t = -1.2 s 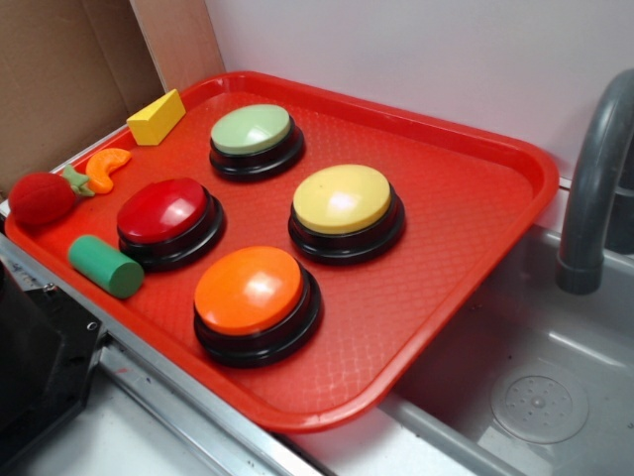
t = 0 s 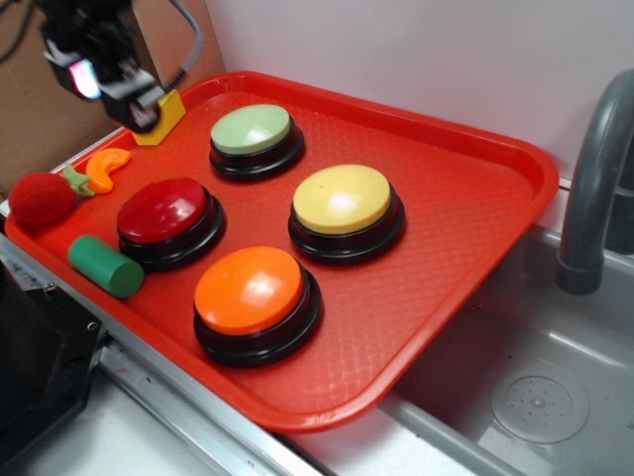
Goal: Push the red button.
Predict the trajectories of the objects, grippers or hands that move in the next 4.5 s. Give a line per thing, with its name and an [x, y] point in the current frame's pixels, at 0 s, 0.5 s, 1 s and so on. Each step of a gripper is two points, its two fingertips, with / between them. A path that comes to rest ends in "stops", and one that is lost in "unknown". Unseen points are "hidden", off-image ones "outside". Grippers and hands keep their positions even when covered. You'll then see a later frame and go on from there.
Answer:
robot's right gripper: [105, 98]/[149, 125] [140, 173]/[187, 204] [155, 190]/[201, 220] [134, 170]/[179, 197] [88, 132]/[137, 155] [75, 112]/[128, 136] [64, 94]/[122, 113] [47, 78]/[109, 93] [25, 62]/[90, 74] [14, 46]/[78, 57]

